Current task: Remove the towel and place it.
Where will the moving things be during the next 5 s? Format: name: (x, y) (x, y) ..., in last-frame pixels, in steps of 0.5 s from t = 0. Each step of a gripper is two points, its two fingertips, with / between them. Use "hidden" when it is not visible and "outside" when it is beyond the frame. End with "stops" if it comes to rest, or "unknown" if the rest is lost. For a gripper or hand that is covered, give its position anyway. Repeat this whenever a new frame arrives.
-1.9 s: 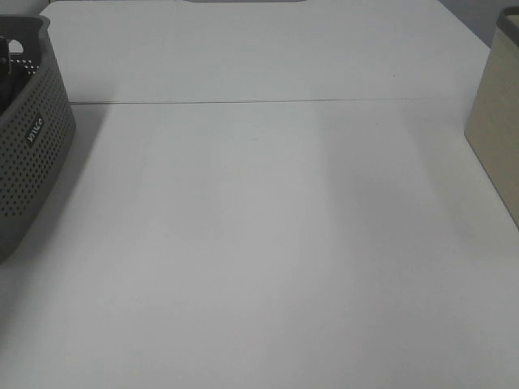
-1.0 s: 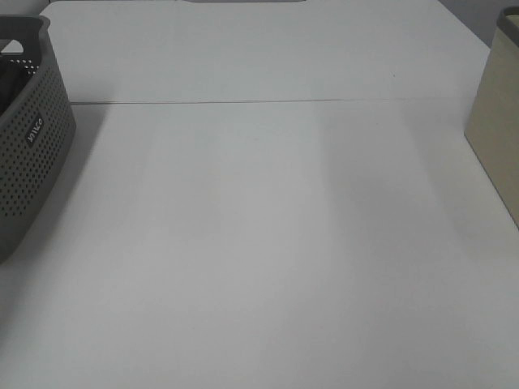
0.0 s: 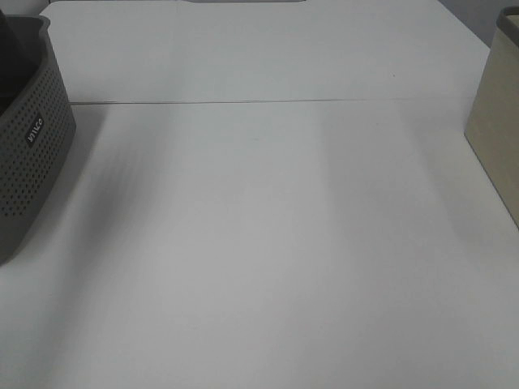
dark grey towel: (13, 63) (86, 63) (131, 66) (144, 68) (148, 72) (151, 79) (154, 82) (176, 72) (232, 65) (292, 90) (269, 64)
right gripper: outside outside (418, 112)/(419, 99) (291, 95)/(291, 84) (226, 98)/(234, 86) (195, 110)/(211, 100) (215, 119)/(225, 113) (235, 126)/(238, 122) outside outside outside

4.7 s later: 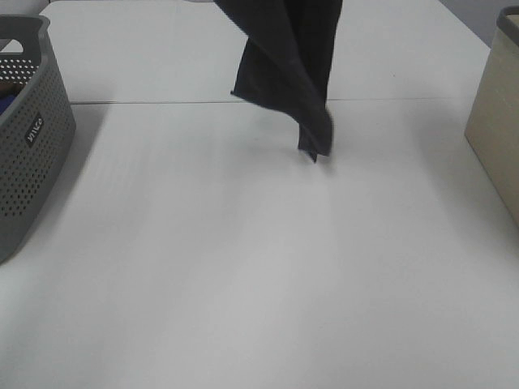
dark grey towel: (292, 58) (251, 68) (249, 73) (252, 69) (243, 62) (239, 62) (243, 65) stops

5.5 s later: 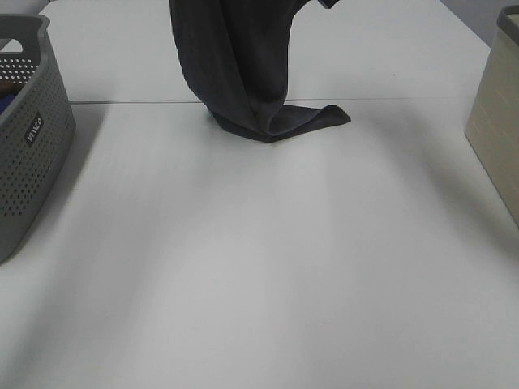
dark grey towel: (245, 66) (246, 65) (246, 63) (269, 62) (258, 76) (256, 88) (263, 131) (271, 190) (270, 246) (273, 272) (272, 277)
left gripper: outside outside outside outside outside outside (81, 108)/(91, 101) (68, 205)/(79, 197) (54, 340)/(65, 333) outside outside
right gripper: outside outside outside outside outside outside (469, 68)/(477, 75) (481, 121)/(489, 129) (480, 277)/(489, 283) outside outside

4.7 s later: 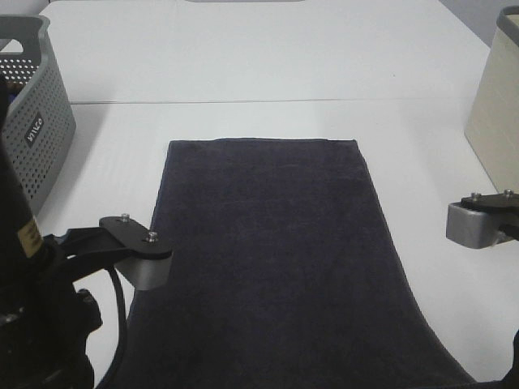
left gripper: outside outside outside outside outside outside outside (118, 133)/(178, 133) (119, 135)/(173, 130) (130, 147)/(179, 141) (145, 154)/(192, 147)
right gripper: outside outside outside outside outside outside outside (384, 87)/(431, 100) (366, 101)/(407, 112) (354, 128)/(390, 137) (341, 141)/(375, 149)

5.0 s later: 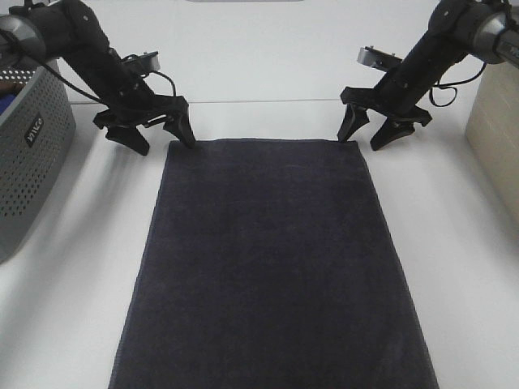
dark grey towel: (271, 277) (271, 277) (270, 275) (268, 262) (266, 246) (266, 247) (266, 252) stops
left gripper: (145, 154)/(192, 147) (173, 155)/(191, 152) (185, 151)/(189, 149) (182, 121)/(186, 119) (181, 86)/(186, 83) (183, 92)/(188, 88) (186, 100)/(192, 96) (189, 91)/(199, 86) (173, 68)/(197, 64) (131, 28)/(178, 28) outside
right gripper: (341, 141)/(375, 149) (343, 148)/(356, 151) (341, 147)/(345, 148) (337, 120)/(341, 121) (334, 85)/(338, 87) (331, 88)/(336, 90) (328, 94)/(334, 95) (324, 75)/(335, 76) (328, 46)/(350, 48) (345, 9)/(388, 14) outside

